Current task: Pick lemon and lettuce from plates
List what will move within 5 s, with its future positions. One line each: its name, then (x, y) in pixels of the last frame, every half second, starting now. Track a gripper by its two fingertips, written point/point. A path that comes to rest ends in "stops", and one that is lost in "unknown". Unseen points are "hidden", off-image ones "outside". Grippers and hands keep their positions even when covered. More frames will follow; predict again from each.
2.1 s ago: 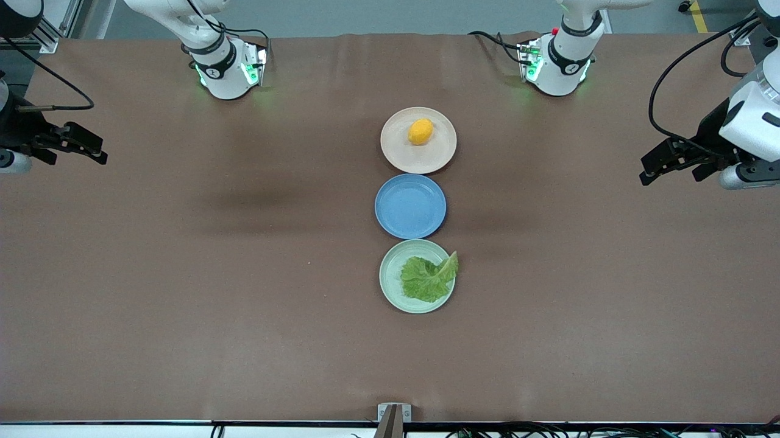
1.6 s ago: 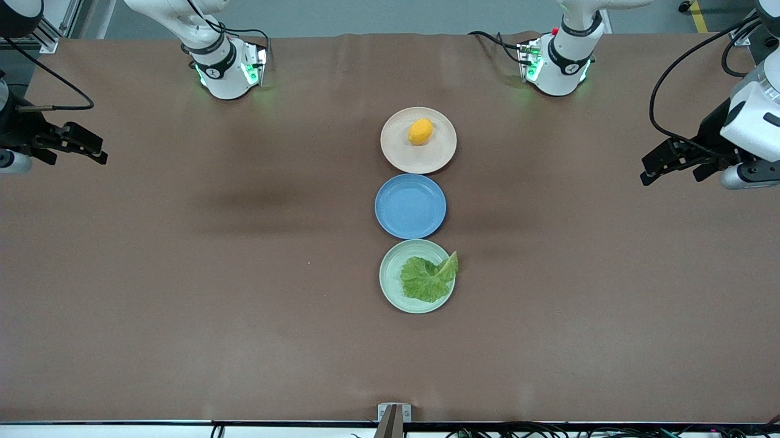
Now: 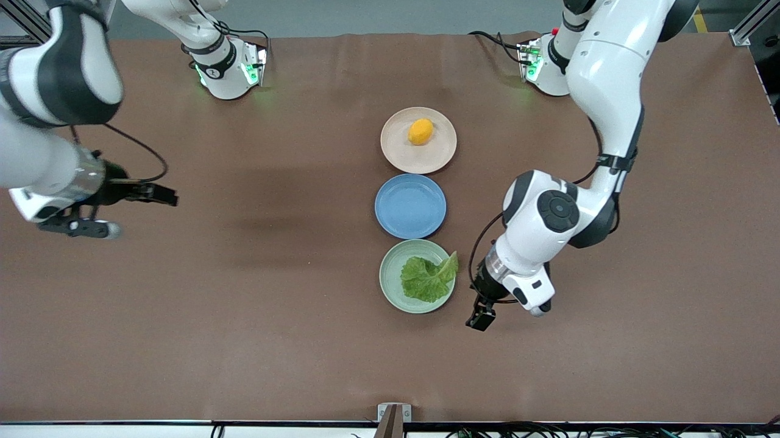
yellow lemon: (420, 130) (420, 130) (420, 130) (420, 130) (420, 130) (420, 130) (420, 131) (420, 133) (419, 135) (412, 143) (364, 170)
green lettuce leaf: (428, 277) (428, 277) (428, 277) (428, 277) (428, 277) (428, 279) (445, 281) (475, 280) (509, 276) (545, 264) (555, 256)
robot's left gripper: (471, 325)/(474, 291) (435, 310)/(435, 277) (423, 300)/(425, 269) (422, 292)/(427, 262) (421, 287)/(427, 259) (420, 279)/(423, 266) (419, 275)/(420, 272) (429, 273)/(429, 270) (514, 264)/(515, 261) (533, 254)/(534, 252) (547, 246)/(548, 244)
robot's right gripper: (131, 198)/(171, 202) (268, 151)/(304, 165) (342, 125)/(375, 140) (374, 125)/(404, 140) (390, 128)/(417, 143) (399, 131)/(424, 146) (404, 126)/(427, 141) (407, 127)/(429, 141) (409, 127)/(428, 139) (409, 135)/(425, 145) (365, 164)/(386, 171)

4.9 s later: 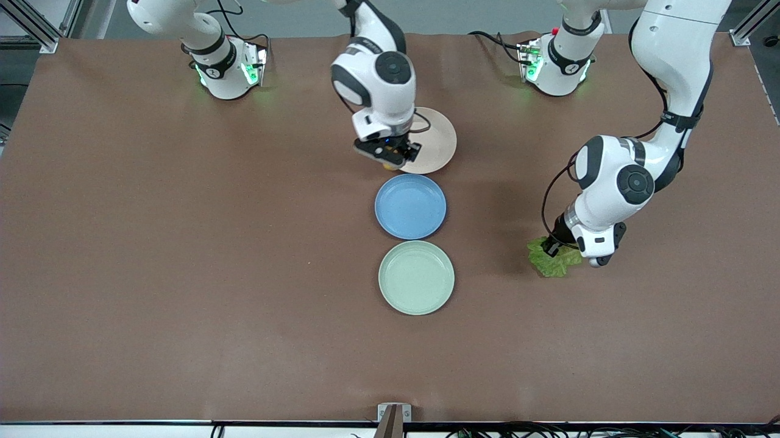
yellow lemon: (391, 159) (295, 199) (245, 218) (214, 230) stops
robot's left gripper: (544, 247)/(545, 245) (548, 245)/(549, 243) (549, 252)/(560, 240) (560, 262)/(586, 246) (584, 260)/(618, 250) (614, 221)/(655, 215) (646, 183)/(694, 180) (659, 177)/(710, 174) stops
robot's right gripper: (385, 153)/(404, 161) (287, 196)/(309, 199) (209, 223)/(230, 222) (204, 232)/(224, 229) (209, 233)/(229, 230) (200, 231)/(230, 226) (148, 230)/(184, 226) (95, 225)/(136, 222) (69, 229)/(114, 227) (71, 217)/(115, 215) (63, 181)/(108, 178)

